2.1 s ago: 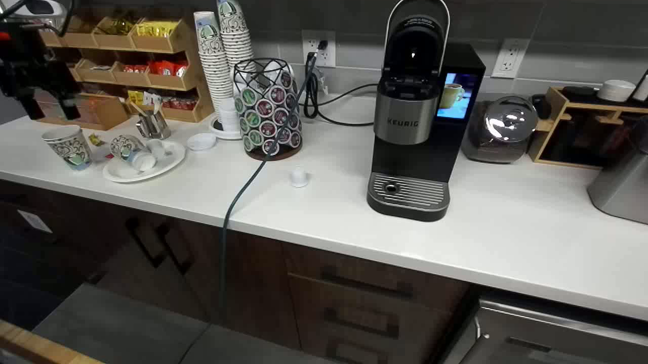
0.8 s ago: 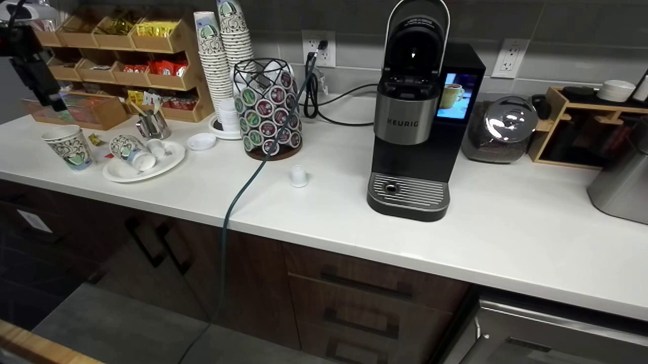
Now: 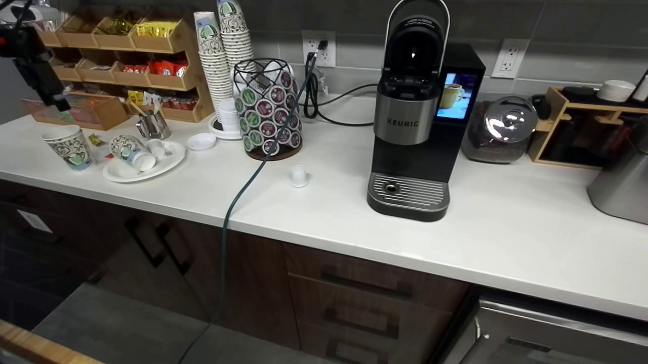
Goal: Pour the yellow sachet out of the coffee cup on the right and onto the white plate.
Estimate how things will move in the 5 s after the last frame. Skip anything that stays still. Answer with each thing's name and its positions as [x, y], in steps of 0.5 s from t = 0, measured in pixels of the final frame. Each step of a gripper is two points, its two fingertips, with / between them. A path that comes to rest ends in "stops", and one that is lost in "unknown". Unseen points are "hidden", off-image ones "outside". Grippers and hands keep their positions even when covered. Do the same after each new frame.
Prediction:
patterned paper coffee cup: [133, 153] [133, 153] [133, 153] [133, 153] [135, 153] [139, 150] [143, 140] [149, 137] [160, 147] [170, 149] [165, 127]
white plate: [145, 162] [145, 162] [145, 162] [145, 162] [146, 162] [148, 160] [148, 156] [149, 157] [154, 162] [165, 170] [165, 170]
gripper: [67, 110]/[53, 105] [95, 128]/[80, 125] [103, 128]/[90, 125] [110, 134]/[102, 132] [124, 140]/[122, 140] [128, 143]/[128, 143] [131, 131]/[131, 131] [142, 133]/[142, 133] [154, 143]/[154, 143] [161, 146]/[162, 146] [141, 115]/[141, 115]

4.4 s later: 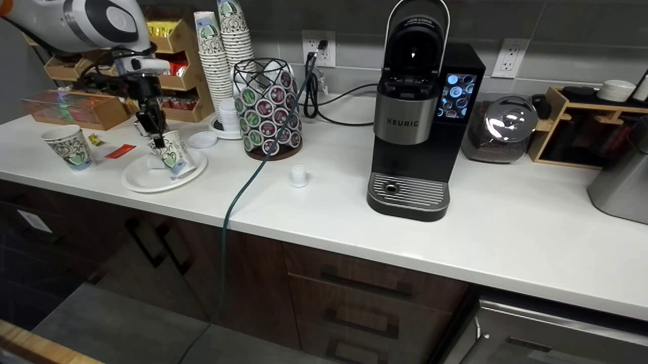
patterned paper coffee cup: [171, 154] [166, 131] [160, 109] [156, 89] [151, 69] [149, 61] [161, 75] [154, 95] [130, 115] [125, 134] [128, 138]
yellow sachet: hidden hidden hidden hidden hidden [152, 148] [161, 153] [168, 157] stops
gripper: [162, 147]/[163, 147] [145, 124]/[145, 124] [134, 89]/[135, 90] [140, 77]/[141, 78] [127, 51]/[129, 53] [127, 40]/[129, 41] [144, 55]/[145, 57] [151, 76]/[152, 78] [123, 96]/[123, 97] [120, 124]/[120, 124] [122, 129]/[122, 129]

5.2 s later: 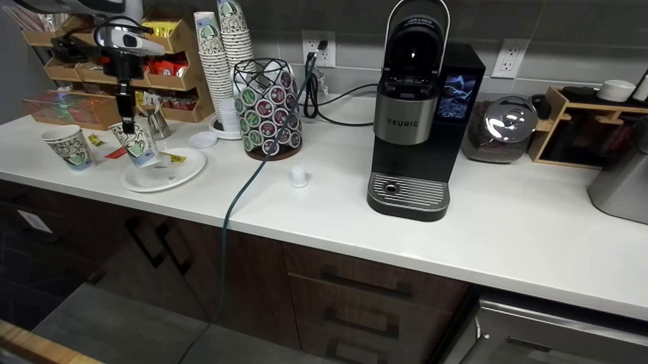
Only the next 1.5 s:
patterned paper coffee cup: [136, 143] [155, 146] [160, 151] [165, 156]
gripper: [130, 133]/[131, 133] [148, 142]/[149, 142] [159, 146]/[160, 146] [157, 147]/[162, 139]

